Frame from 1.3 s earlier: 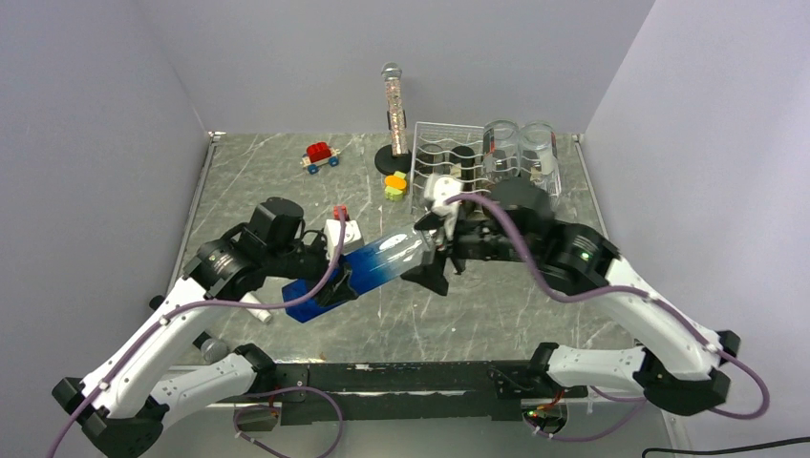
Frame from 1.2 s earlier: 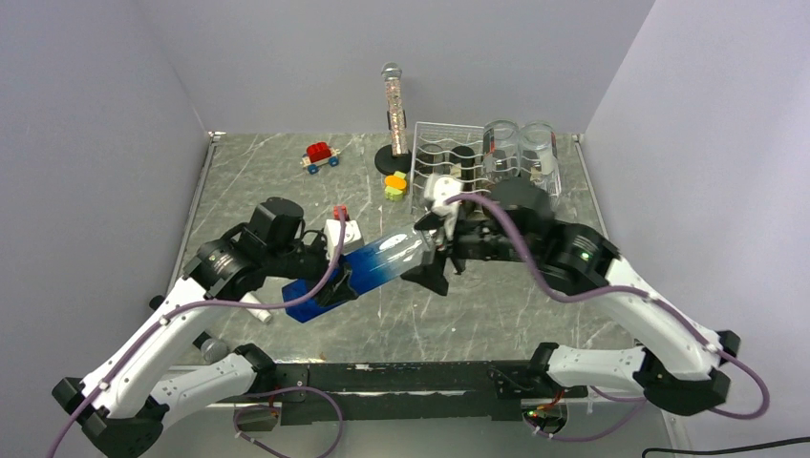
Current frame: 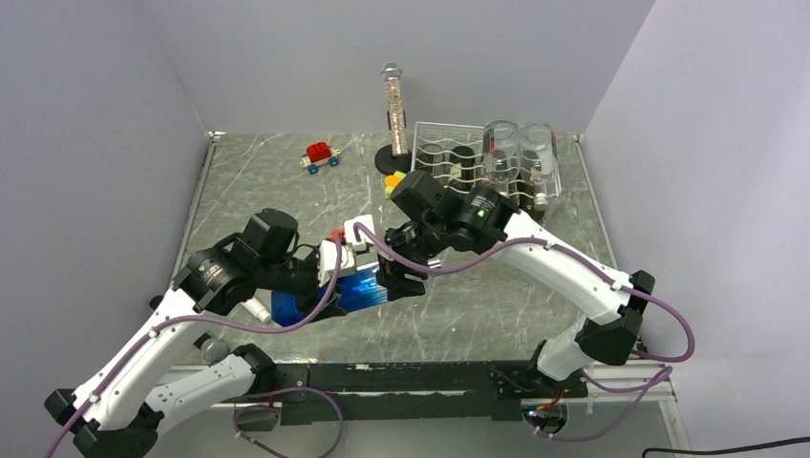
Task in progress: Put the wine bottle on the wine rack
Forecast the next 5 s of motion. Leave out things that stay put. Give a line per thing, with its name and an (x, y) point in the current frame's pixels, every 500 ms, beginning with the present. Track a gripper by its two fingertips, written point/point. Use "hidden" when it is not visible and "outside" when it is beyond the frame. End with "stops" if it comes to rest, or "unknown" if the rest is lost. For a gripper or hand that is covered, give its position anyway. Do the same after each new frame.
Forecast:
blue glass bottle: (352, 288) (367, 288) (383, 287) (413, 241) (470, 195) (485, 188) (478, 173) (471, 171) (469, 172) stops
robot's left gripper: (343, 283)/(346, 311) (341, 260)/(349, 303) (330, 237)/(347, 281) (298, 216)/(331, 252) (301, 218)/(336, 246) (314, 225)/(345, 251) (305, 225)/(338, 252) (303, 229)/(336, 256) (304, 235)/(336, 260) (311, 247)/(344, 266) (285, 244)/(319, 260)
robot's right gripper: (389, 298)/(384, 270) (397, 297)/(393, 268) (415, 299)/(416, 271) (434, 245)/(451, 222) (486, 196)/(515, 192) (478, 213)/(504, 212) (468, 197)/(492, 199) (461, 190)/(484, 192) (459, 190)/(482, 192) (453, 180)/(486, 181) (480, 181)/(519, 181)

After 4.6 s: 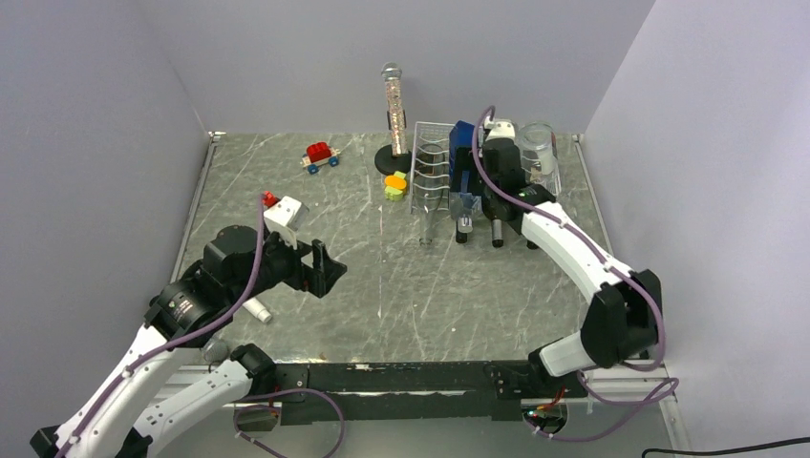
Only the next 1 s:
robot's left gripper: (312, 248)/(345, 266) (267, 240)/(303, 251) (243, 234)/(284, 240)
robot's right gripper: (456, 176)/(490, 176) (499, 183)/(542, 183) (529, 210)/(573, 207)

